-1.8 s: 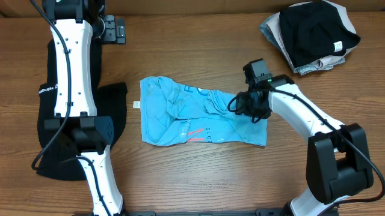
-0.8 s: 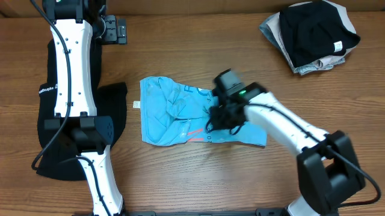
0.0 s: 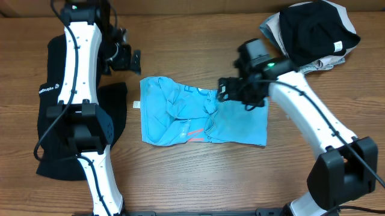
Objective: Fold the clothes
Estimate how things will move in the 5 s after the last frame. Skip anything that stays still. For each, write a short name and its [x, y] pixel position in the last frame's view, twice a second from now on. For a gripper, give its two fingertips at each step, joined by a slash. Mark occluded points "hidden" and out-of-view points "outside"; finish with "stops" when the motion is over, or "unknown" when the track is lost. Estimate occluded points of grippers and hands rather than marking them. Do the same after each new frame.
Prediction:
light blue printed T-shirt: [199, 115] [199, 115] [199, 115] [199, 115] [199, 115] [199, 115] [191, 115] [169, 112] [184, 114] [196, 114] [197, 112]
robot's left gripper: [113, 76]/[141, 74] [140, 97]/[163, 97] [152, 97]/[175, 98] [149, 104]/[173, 108] [135, 104]/[162, 102] [143, 109]/[163, 108] [143, 110]/[144, 110] [119, 91]/[119, 91] [177, 93]/[177, 93] [215, 98]/[215, 98] [215, 88]/[241, 97]
robot's right gripper: [219, 97]/[246, 101] [238, 90]/[265, 96] [238, 91]/[265, 96] [239, 91]/[266, 96] [240, 91]/[267, 96] [240, 90]/[267, 96] [241, 91]/[267, 96] [242, 92]/[265, 97] [260, 84]/[283, 92] [276, 83]/[298, 93] [275, 83]/[298, 93]

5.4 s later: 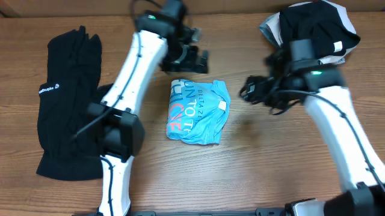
light blue printed T-shirt: [197, 112] [197, 112] [197, 112] [197, 112] [196, 112] [185, 110] [190, 89] [231, 39] [281, 1] [299, 14] [309, 22]
robot's left gripper: [180, 70]/[206, 70] [166, 69]/[193, 69] [163, 68]/[190, 69] [158, 68]/[186, 69] [156, 68]/[184, 70] [154, 68]/[182, 71] [148, 66]/[177, 68] [117, 64]/[145, 60] [116, 62]/[145, 58] [117, 61]/[145, 57] [117, 58]/[145, 55]
robot's right gripper: [238, 96]/[260, 101] [212, 126]/[227, 125] [223, 130]/[223, 130] [214, 120]/[229, 123] [214, 108]/[232, 116] [197, 114]/[202, 116] [198, 94]/[199, 94] [235, 25]/[236, 26] outside [325, 1]/[325, 2] [323, 32]/[337, 56]

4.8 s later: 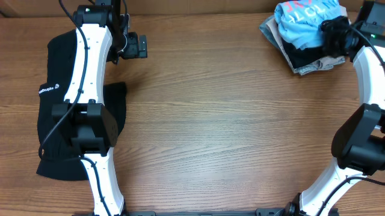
robot's right gripper: [322, 26]/[328, 43] [330, 34]/[348, 57] [343, 10]/[377, 29] [297, 46]/[336, 53] [296, 40]/[335, 46] [285, 88]/[319, 90] [276, 120]/[307, 118] [277, 122]/[307, 121] stops

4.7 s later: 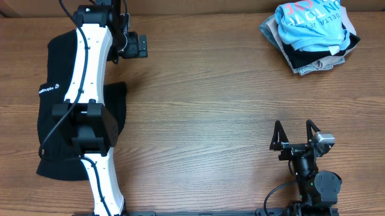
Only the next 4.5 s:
robot's left gripper: [117, 58]/[145, 54] [94, 49]/[129, 45] [82, 84]/[117, 81] [98, 112]/[132, 115] [100, 121]/[134, 123] [105, 126]/[137, 128] stops

